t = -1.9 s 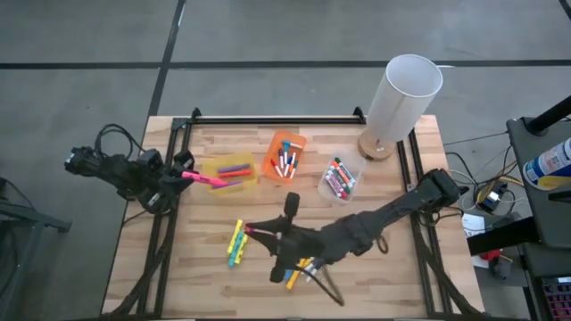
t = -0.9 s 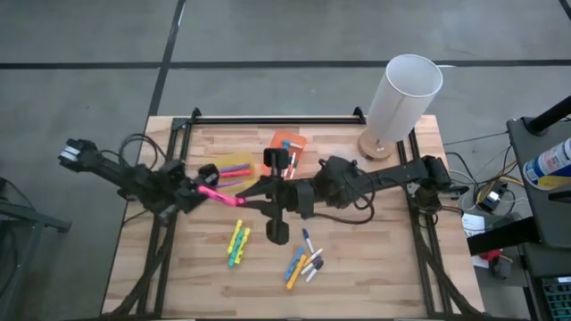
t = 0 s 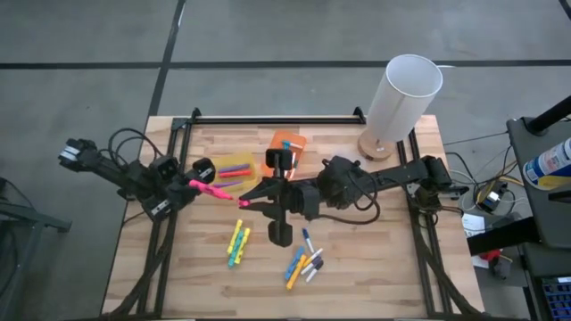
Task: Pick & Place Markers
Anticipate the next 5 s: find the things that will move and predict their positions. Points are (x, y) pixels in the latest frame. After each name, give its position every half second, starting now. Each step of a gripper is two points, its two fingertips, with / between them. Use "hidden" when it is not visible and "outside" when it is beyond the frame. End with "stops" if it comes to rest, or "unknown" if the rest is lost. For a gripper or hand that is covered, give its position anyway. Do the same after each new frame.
pink highlighter: (211, 191) (216, 192) (218, 193) (224, 199) (236, 201) (235, 205) (238, 205) (239, 206) (236, 206) (227, 199) (230, 198)
pink highlighter cap: (244, 203) (244, 204) (244, 204) (250, 213) (260, 212) (256, 212) (255, 199) (255, 198) (252, 199) (241, 192) (244, 191)
robot's left gripper: (205, 182)/(201, 186) (211, 184)/(207, 187) (211, 183)/(207, 187) (213, 193)/(208, 197) (232, 209)/(228, 212) (226, 210)/(222, 212) (231, 215)/(227, 218) (234, 217)/(231, 220) (235, 215)/(232, 218) (227, 208)/(224, 212) (231, 208)/(227, 211)
robot's right gripper: (242, 206)/(242, 202) (242, 207)/(242, 203) (240, 206)/(240, 202) (247, 213)/(246, 209) (248, 207)/(248, 204) (241, 205)/(241, 201) (238, 196)/(237, 193) (240, 206)/(239, 203) (242, 208)/(238, 202) (246, 210)/(235, 188) (241, 210)/(232, 189)

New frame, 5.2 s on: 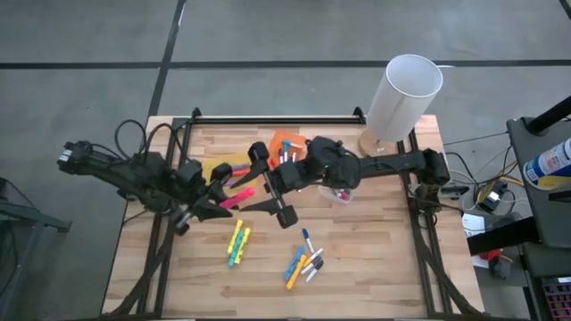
pink highlighter: (236, 200) (242, 196) (244, 194) (252, 184) (271, 173) (266, 175) (249, 189) (246, 188) (242, 188) (242, 185) (227, 161)
pink highlighter cap: (250, 193) (256, 189) (258, 186) (260, 177) (273, 170) (266, 172) (250, 188) (246, 187) (242, 186) (242, 181) (230, 153)
robot's left gripper: (236, 207)/(233, 211) (242, 204)/(239, 208) (243, 201)/(240, 206) (241, 200)/(238, 207) (239, 207)/(236, 216) (241, 199)/(241, 207) (246, 191)/(246, 200) (246, 189)/(246, 199) (248, 191)/(247, 200) (248, 193)/(247, 197) (228, 166)/(229, 169)
robot's right gripper: (241, 209)/(233, 188) (242, 209)/(234, 190) (238, 202)/(237, 197) (243, 190)/(242, 186) (262, 181)/(262, 177) (261, 177)/(261, 173) (244, 195)/(244, 192) (238, 194)/(238, 191) (234, 194)/(234, 191) (234, 195)/(234, 185) (248, 206)/(249, 186)

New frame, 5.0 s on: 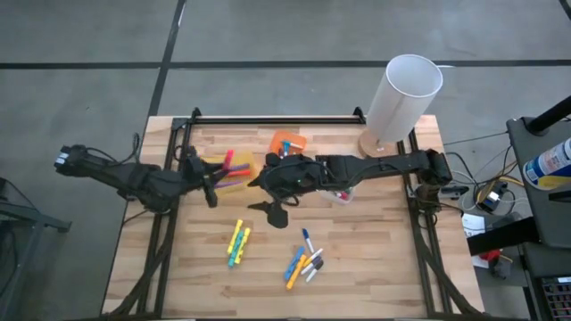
pink highlighter: (227, 161) (219, 159) (234, 167) (235, 170) (232, 178) stops
pink highlighter cap: (230, 153) (226, 150) (245, 166) (246, 169) (245, 178) stops
robot's left gripper: (228, 166)/(229, 169) (213, 164)/(215, 167) (219, 178)/(221, 180) (220, 174)/(224, 180) (239, 173)/(243, 180) (233, 217)/(226, 225) (226, 223)/(218, 231) (223, 226)/(214, 234) (230, 223)/(223, 232) stops
robot's right gripper: (248, 206)/(249, 186) (253, 232)/(250, 211) (256, 242)/(253, 222) (258, 243)/(256, 224) (272, 243)/(271, 227) (278, 252)/(275, 236) (267, 247)/(262, 231) (261, 249)/(256, 235) (261, 249)/(255, 236) (293, 267)/(285, 256) (295, 267)/(287, 256)

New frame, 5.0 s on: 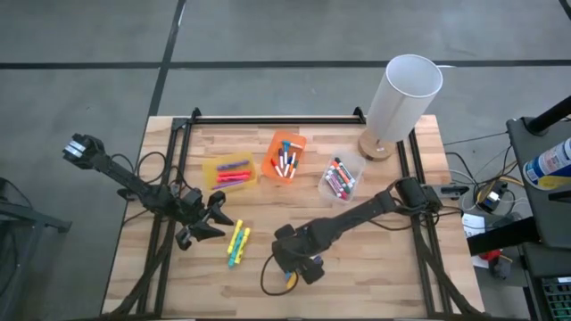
blue highlighter: (294, 263) (294, 263) (293, 261) (291, 258) (291, 257) (290, 256) (292, 257) (291, 256) stops
robot's right gripper: (295, 267)/(287, 256) (295, 266)/(288, 255) (293, 264)/(286, 253) (292, 260)/(285, 249) (292, 259)/(285, 247) stops

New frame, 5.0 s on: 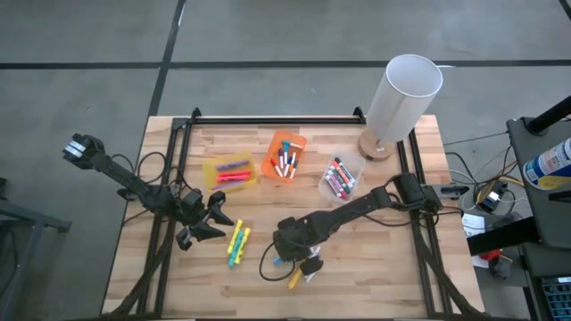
blue highlighter: (288, 253) (288, 253) (287, 253) (285, 252) (283, 252) (283, 251) (284, 251) (285, 238) (282, 226) (280, 218) (277, 210)
robot's left gripper: (232, 225)/(225, 234) (232, 225)/(225, 234) (232, 225)/(225, 234) (232, 225)/(225, 234) (233, 225)/(226, 234) (232, 225)/(225, 234) (232, 225)/(225, 234) (238, 221)/(233, 231) (238, 221)/(233, 231) (234, 221)/(228, 231) (239, 207)/(237, 217)
robot's right gripper: (292, 255)/(290, 252) (292, 255)/(290, 251) (292, 254)/(290, 251) (285, 254)/(283, 250) (285, 254)/(283, 250) (288, 253)/(286, 249) (288, 252)/(286, 248) (289, 241)/(288, 237) (286, 228)/(285, 224) (276, 216)/(275, 212) (280, 216)/(281, 211)

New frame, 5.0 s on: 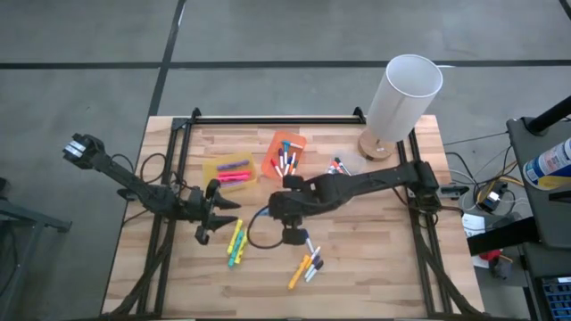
blue highlighter: (277, 210) (272, 210) (263, 203) (259, 202) (258, 204) (249, 194) (236, 177) (227, 169) (228, 172) (232, 175) (232, 175)
robot's left gripper: (239, 207)/(237, 217) (240, 208)/(238, 219) (245, 200)/(245, 210) (250, 200)/(250, 210) (252, 202)/(253, 210) (251, 201)/(252, 203) (234, 176)/(236, 179) (226, 169)/(228, 170) (225, 169)/(228, 170) (228, 169)/(233, 172) (244, 186)/(244, 192)
robot's right gripper: (280, 216)/(281, 211) (275, 212)/(276, 208) (268, 202)/(269, 198) (261, 206)/(262, 201) (261, 207)/(262, 203) (263, 210)/(263, 202) (273, 213)/(274, 197) (274, 215)/(275, 198) (275, 216)/(276, 200) (274, 217)/(275, 202) (286, 239)/(284, 225)

